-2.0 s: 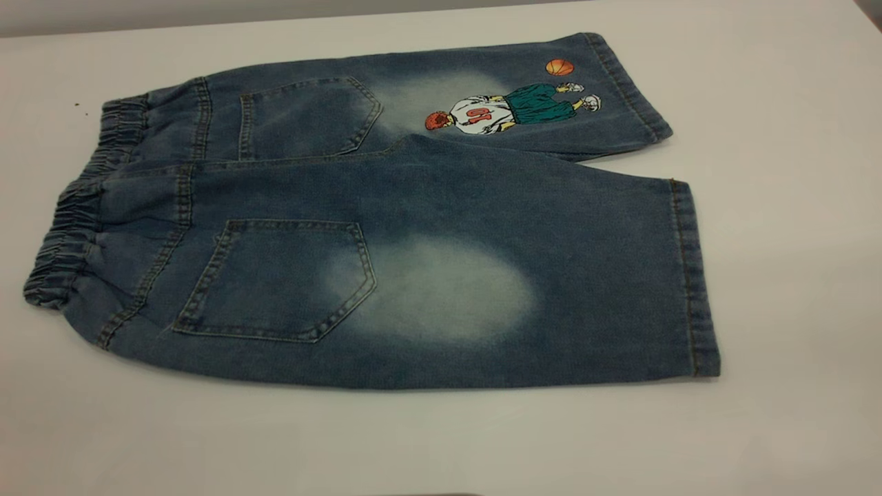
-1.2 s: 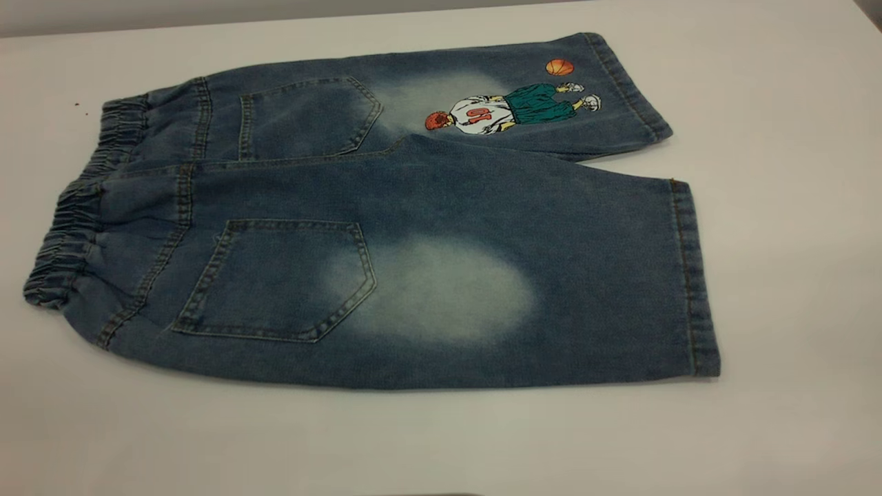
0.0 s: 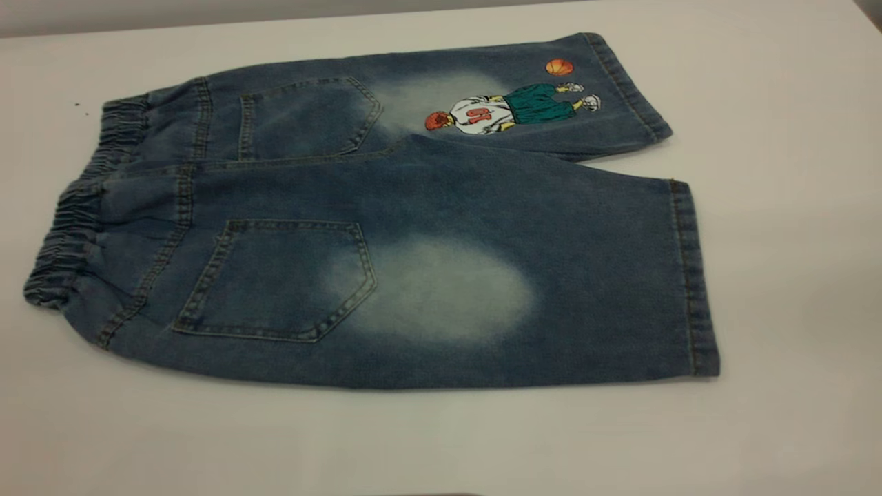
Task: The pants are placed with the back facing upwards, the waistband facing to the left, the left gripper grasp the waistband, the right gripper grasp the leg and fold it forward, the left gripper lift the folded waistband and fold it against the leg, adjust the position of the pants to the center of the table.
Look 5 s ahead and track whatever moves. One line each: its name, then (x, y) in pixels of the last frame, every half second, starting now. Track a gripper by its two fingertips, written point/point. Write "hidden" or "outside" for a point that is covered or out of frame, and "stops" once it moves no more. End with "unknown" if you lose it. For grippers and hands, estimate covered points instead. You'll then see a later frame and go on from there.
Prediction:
blue denim pants: (386, 220) (386, 220) (386, 220) (386, 220) (385, 220) (382, 222) (382, 222) (382, 222) (382, 218) (380, 189) (375, 136)
left gripper: outside outside outside (57, 271)/(46, 227) (65, 288)/(74, 239) (66, 285)/(72, 270) (66, 284)/(73, 270) (66, 278)/(74, 266) (66, 278)/(74, 266) (61, 232)/(70, 221) (54, 132)/(65, 123)
right gripper: outside outside outside outside outside outside (719, 362)/(693, 332) (661, 396)/(648, 338) (655, 382)/(650, 344) (657, 281)/(654, 264) (665, 110)/(653, 94)

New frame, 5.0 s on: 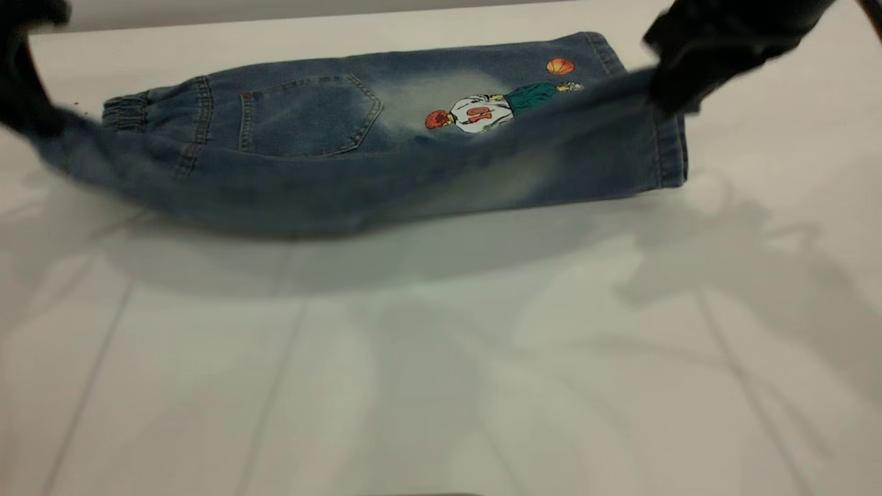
blue denim pants: (375, 136) (376, 126) (374, 108) (365, 107) (365, 107) (361, 104) (356, 99) (351, 95) (374, 89) (407, 91) (443, 93)
left gripper: (50, 136)/(61, 128) (103, 75)/(114, 65) (140, 69)/(151, 58) (141, 61)/(156, 51) (27, 71)/(86, 59) outside outside outside outside outside outside
right gripper: (667, 113)/(655, 96) (641, 81)/(629, 70) (603, 61)/(593, 52) (577, 50)/(564, 45) (531, 57)/(469, 69) (490, 85)/(436, 85) (449, 118)/(415, 99) (409, 151)/(394, 113) (339, 179)/(327, 138) outside outside

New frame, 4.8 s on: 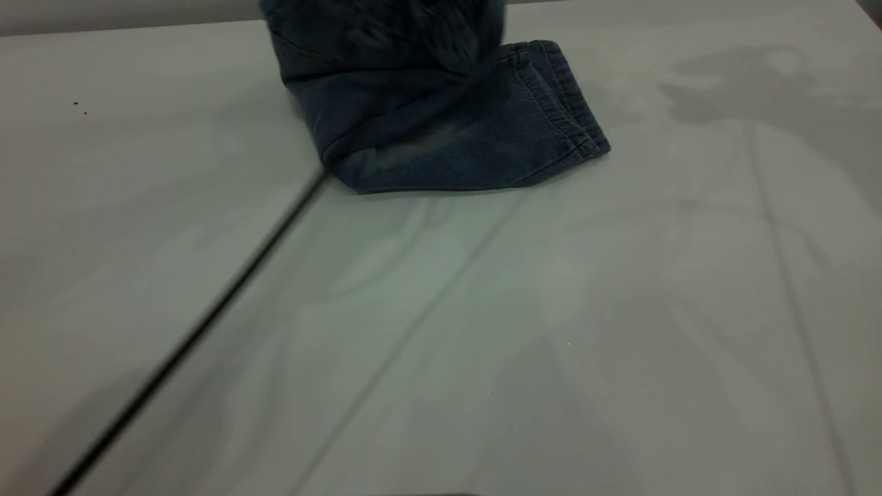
blue denim pants: (427, 91) (467, 95) (474, 105) (474, 106) (459, 134) (444, 164) (431, 189) stops

